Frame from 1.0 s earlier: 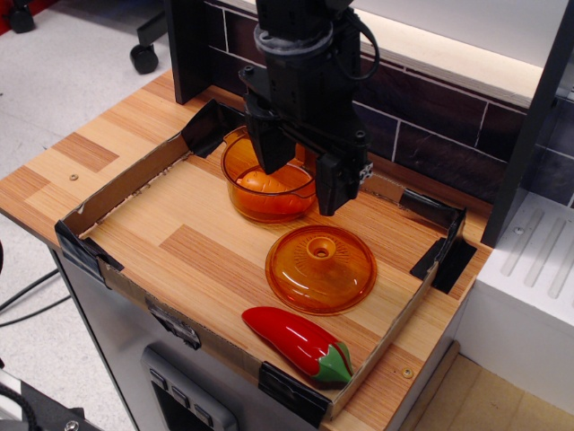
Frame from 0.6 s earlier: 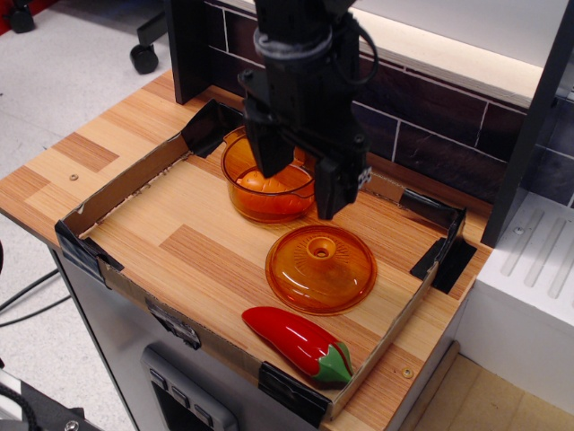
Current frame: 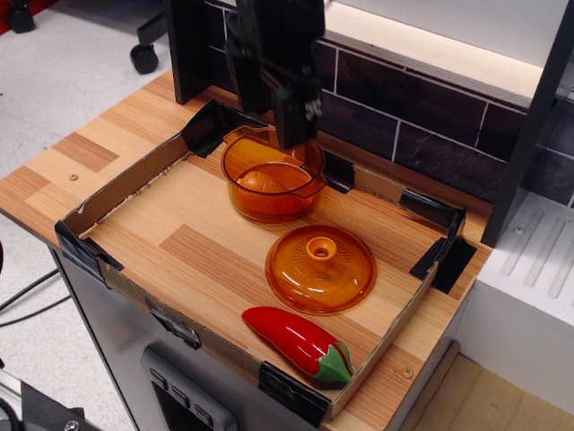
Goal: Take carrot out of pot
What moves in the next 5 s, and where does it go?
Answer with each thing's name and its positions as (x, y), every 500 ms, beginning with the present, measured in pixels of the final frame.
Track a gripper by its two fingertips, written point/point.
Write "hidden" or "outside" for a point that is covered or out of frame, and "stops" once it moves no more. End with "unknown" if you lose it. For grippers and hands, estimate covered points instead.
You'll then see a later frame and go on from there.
orange toy carrot: (270, 191) (270, 191) (270, 191) (269, 191) (265, 189) (259, 180) (256, 174) (249, 121) (260, 101) (334, 153) (381, 212)
black robot gripper: (257, 110)/(289, 146) (259, 108)/(275, 139) (266, 131)/(269, 166) (268, 151)/(266, 185) (269, 171)/(265, 198) (271, 174)/(268, 195) (271, 174)/(269, 192) (261, 120)/(267, 137) (271, 101)/(283, 118) (344, 152)/(358, 171) (389, 210)/(404, 231)

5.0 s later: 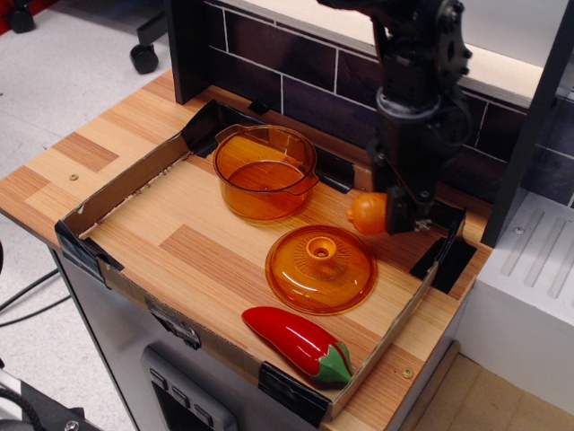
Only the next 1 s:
orange toy carrot: (381, 212) (407, 232) (416, 243)
black robot gripper: (389, 210)/(404, 231) (392, 175)/(419, 221) (396, 137)/(427, 187)

